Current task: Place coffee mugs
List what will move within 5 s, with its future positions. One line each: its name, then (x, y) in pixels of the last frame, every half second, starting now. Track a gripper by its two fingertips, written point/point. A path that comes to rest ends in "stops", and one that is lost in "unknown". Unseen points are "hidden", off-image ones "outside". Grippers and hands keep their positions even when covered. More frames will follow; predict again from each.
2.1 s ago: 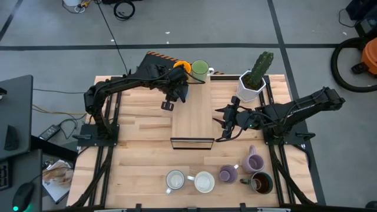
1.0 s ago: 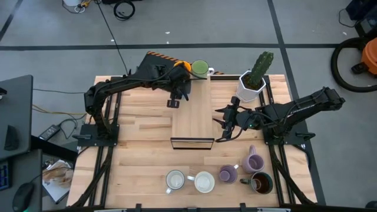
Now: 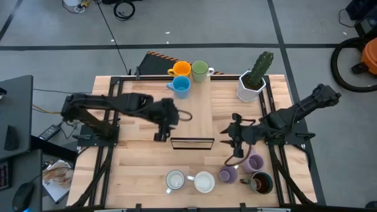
purple mug with white handle: (229, 174) (229, 174) (229, 174) (229, 174) (229, 171) (232, 160) (232, 135) (229, 103) (217, 88) (206, 86) (202, 86)
robot's left gripper: (176, 121)/(175, 129) (171, 135)/(170, 142) (170, 136)/(169, 143) (169, 128)/(168, 136) (157, 117)/(157, 124) (155, 115)/(155, 122) (155, 114)/(155, 122) (159, 116)/(159, 124) (159, 112)/(160, 119) stops
robot's right gripper: (220, 142)/(220, 134) (231, 164)/(231, 156) (232, 185)/(231, 177) (232, 187)/(231, 180) (230, 184)/(228, 178) (232, 171)/(231, 170) (234, 142)/(234, 140) (232, 108)/(232, 107) (211, 95)/(212, 94) (202, 95)/(202, 94) (200, 94)/(200, 92)

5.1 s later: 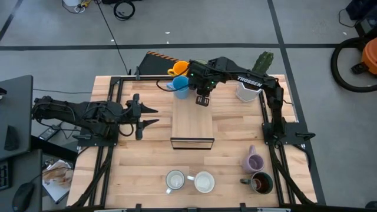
robot's left gripper: (159, 112)/(159, 119) (159, 112)/(159, 120) (166, 107)/(167, 113) (167, 96)/(169, 103) (173, 94)/(175, 99) (175, 95)/(177, 101) (176, 93)/(178, 99) (176, 93)/(178, 99) (173, 116)/(174, 123) (168, 142)/(168, 150) (173, 170)/(173, 179)
robot's right gripper: (199, 94)/(200, 90) (198, 92)/(199, 88) (202, 95)/(203, 90) (206, 109)/(207, 104) (213, 118)/(214, 113) (214, 126)/(216, 121) (214, 129)/(215, 123) (210, 131)/(211, 126) (219, 149)/(219, 143) (222, 169)/(223, 163) (230, 164)/(232, 159)

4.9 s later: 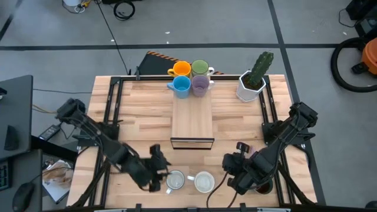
white patterned mug with dark rim: (175, 181) (175, 181) (175, 181) (176, 179) (170, 175) (175, 150) (180, 124) (177, 115) (175, 111) (176, 107) (179, 107)
robot's left gripper: (172, 166)/(172, 174) (177, 177)/(179, 185) (180, 181)/(183, 189) (177, 182)/(178, 187) (166, 184)/(165, 185) (170, 163)/(170, 164) (178, 129)/(177, 131) (171, 121)/(170, 122) (171, 116)/(170, 117) stops
robot's right gripper: (228, 166)/(229, 161) (233, 161)/(234, 156) (233, 157)/(234, 152) (231, 159)/(233, 154) (229, 162)/(231, 157) (229, 167)/(231, 162) (229, 160)/(231, 155) (231, 154)/(233, 149) (229, 150)/(231, 145) (227, 148)/(229, 143) (225, 149)/(227, 144)

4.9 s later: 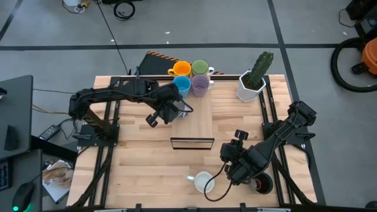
white patterned mug with dark rim: (179, 108) (179, 106) (179, 105) (179, 103) (180, 102) stops
robot's left gripper: (174, 115)/(173, 115) (174, 113)/(173, 114) (176, 110)/(173, 113) (177, 105)/(175, 109) (177, 102)/(174, 106) (176, 105)/(174, 109) (178, 102)/(175, 106) (178, 102)/(176, 105) (178, 99)/(175, 104) (178, 97)/(174, 102) (181, 118)/(178, 124)

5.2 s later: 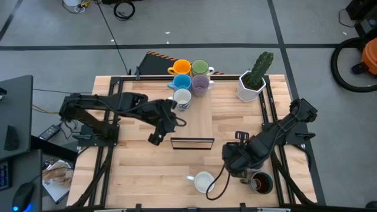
large lavender mug: (253, 162) (253, 162) (253, 162) (253, 162) (254, 161) (254, 157) (251, 150) (249, 139) (247, 129) (229, 123) (208, 123)
robot's left gripper: (178, 126)/(175, 132) (172, 135)/(169, 139) (166, 132)/(164, 137) (164, 132)/(163, 137) (164, 132)/(163, 137) (164, 132)/(162, 137) (162, 134)/(160, 139) (162, 133)/(161, 138) (162, 133)/(161, 138) (161, 142)/(158, 147) (162, 148)/(158, 152)
robot's right gripper: (234, 158)/(234, 153) (245, 165)/(246, 159) (248, 171)/(249, 165) (248, 167)/(249, 162) (252, 169)/(254, 164) (245, 160)/(247, 156) (246, 156)/(246, 155) (243, 150)/(244, 149) (237, 137)/(237, 136) (230, 134)/(230, 132) (216, 135)/(216, 134)

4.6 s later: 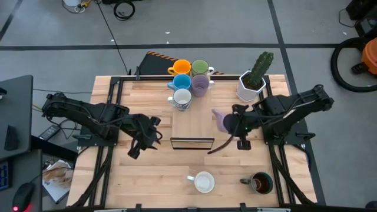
large lavender mug: (225, 122) (204, 123) (190, 122) (182, 125) stops
robot's left gripper: (161, 145)/(158, 149) (162, 148)/(159, 152) (160, 143)/(158, 147) (154, 138)/(152, 142) (153, 137)/(151, 142) (153, 137)/(151, 142) (153, 136)/(151, 140) (153, 136)/(151, 140) (153, 135)/(151, 140) (153, 135)/(151, 140) (154, 130)/(153, 135)
robot's right gripper: (228, 134)/(228, 132) (214, 134)/(213, 133) (201, 132)/(200, 131) (192, 135)/(191, 134) (190, 137)/(189, 136) (190, 136)/(187, 134) (186, 134)/(183, 130) (186, 133)/(182, 128) (194, 135)/(189, 127) (219, 168)/(216, 158) (239, 194)/(240, 184)

